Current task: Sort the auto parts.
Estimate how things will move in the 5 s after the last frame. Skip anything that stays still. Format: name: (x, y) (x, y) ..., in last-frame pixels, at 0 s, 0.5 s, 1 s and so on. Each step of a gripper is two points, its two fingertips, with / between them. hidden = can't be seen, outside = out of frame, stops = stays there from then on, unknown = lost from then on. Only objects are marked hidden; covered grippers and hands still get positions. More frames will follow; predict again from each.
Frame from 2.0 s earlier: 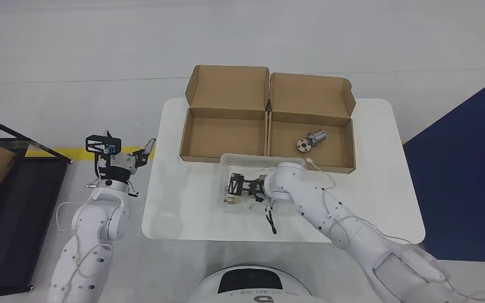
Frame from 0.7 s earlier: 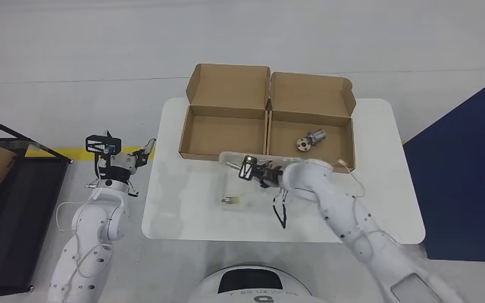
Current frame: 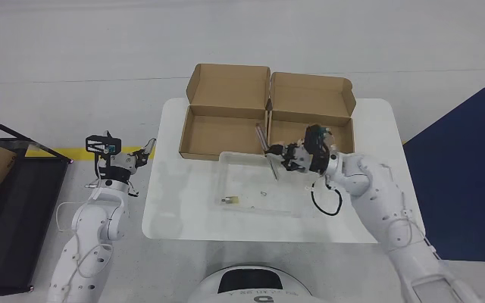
long metal rod: (268, 152) (273, 139) (273, 139) (302, 116) (330, 99) (346, 91) (344, 87) (356, 82) (364, 83) (356, 87) (323, 107)
right gripper: (268, 148)/(265, 153) (272, 136)/(271, 141) (272, 136)/(271, 141) (301, 110)/(300, 116) (330, 89)/(328, 96) (346, 81)/(342, 87) (346, 78)/(342, 84) (360, 75)/(355, 80) (369, 76)/(363, 80) (361, 81)/(355, 86) (325, 102)/(321, 108)

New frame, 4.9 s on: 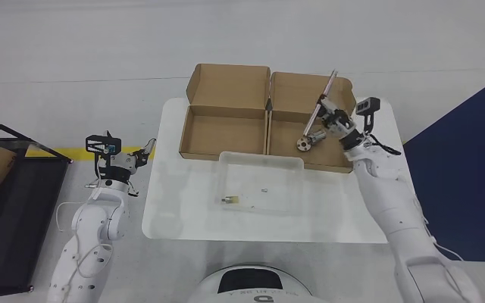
long metal rod: (321, 103) (331, 124) (328, 137) (332, 144) (327, 143) (320, 143) (314, 144) stops
right gripper: (323, 98)/(319, 104) (333, 120)/(330, 124) (330, 133)/(327, 138) (333, 141)/(330, 145) (328, 139)/(325, 144) (322, 135)/(319, 142) (315, 132)/(311, 139) (310, 131)/(307, 137) (302, 136)/(299, 142) (271, 159)/(265, 163) (265, 171)/(261, 176)

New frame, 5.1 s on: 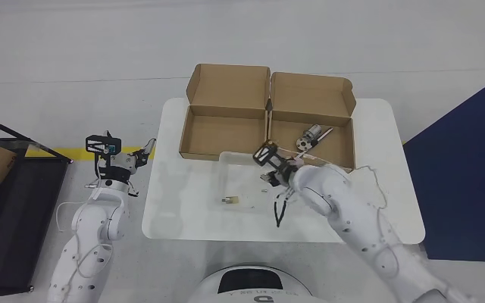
small metal screw: (264, 191) hidden hidden hidden hidden hidden hidden (274, 161) (277, 139) (279, 128) (282, 124)
right gripper: (264, 173)/(261, 178) (263, 185)/(261, 192) (264, 187)/(263, 195) (264, 188)/(263, 194) (264, 185)/(262, 190) (262, 176)/(260, 179) (270, 167)/(267, 171) (277, 156)/(272, 161) (280, 135)/(276, 140) (282, 124)/(278, 129) (285, 120)/(280, 125)

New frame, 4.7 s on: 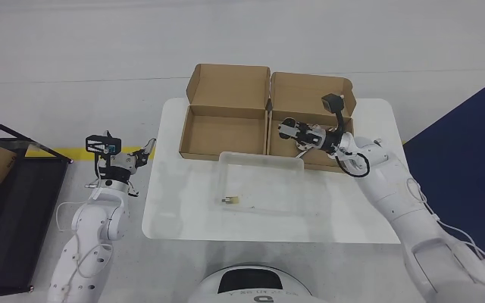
small metal screw: (280, 127) (283, 122) (301, 113) (311, 106) (276, 114) (240, 131) (238, 136) (231, 129) (233, 125) (240, 122) (244, 125)
left gripper: (107, 131)/(155, 139) (107, 131)/(155, 139) (107, 131)/(155, 139) (107, 131)/(155, 139) (107, 131)/(155, 139) (107, 131)/(155, 139) (107, 131)/(155, 139) (107, 131)/(155, 139) (116, 128)/(163, 139) (130, 123)/(176, 139) (180, 133)/(209, 162)
right gripper: (283, 123)/(278, 128) (286, 118)/(282, 124) (303, 110)/(299, 115) (313, 104)/(309, 108) (278, 112)/(275, 116) (241, 127)/(240, 131) (239, 127)/(239, 132) (264, 122)/(261, 129) (286, 122)/(281, 132) (290, 122)/(286, 133) (291, 122)/(286, 133)

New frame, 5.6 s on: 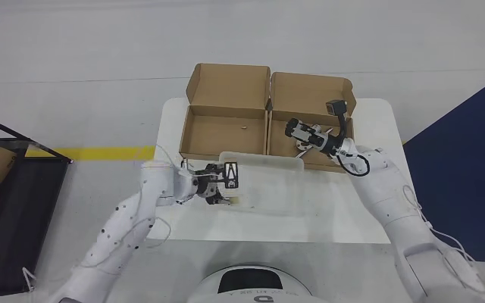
small metal screw: (244, 127) (243, 121) (242, 117) stops
metal fitting with yellowish cap: (230, 200) (234, 195) (237, 192) (239, 191) (239, 194) (239, 197) (239, 199) stops
left gripper: (227, 167)/(230, 202) (233, 175)/(237, 207) (239, 179)/(242, 208) (242, 173)/(245, 192) (242, 178)/(244, 197) (242, 184)/(244, 202) (243, 188)/(245, 205) (243, 188)/(246, 206) (242, 189)/(245, 206) (242, 194)/(245, 206) (244, 197)/(246, 205)

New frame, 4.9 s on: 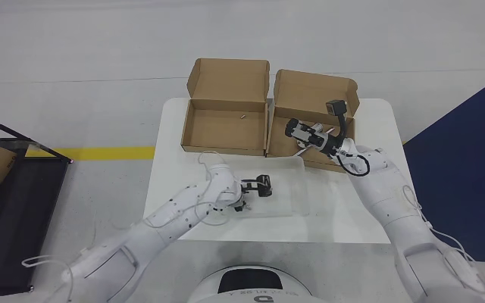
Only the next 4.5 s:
metal fitting with yellowish cap: (241, 203) (246, 194) (232, 160) (213, 140) (194, 124) (176, 108) (187, 112) (205, 121) (213, 114) (216, 123)
left gripper: (242, 198)/(245, 207) (248, 190)/(249, 197) (233, 154)/(238, 162) (214, 132)/(219, 142) (195, 116)/(199, 127) (177, 99)/(179, 111) (188, 104)/(192, 116) (207, 114)/(213, 125) (213, 105)/(219, 113) (217, 114)/(221, 120)

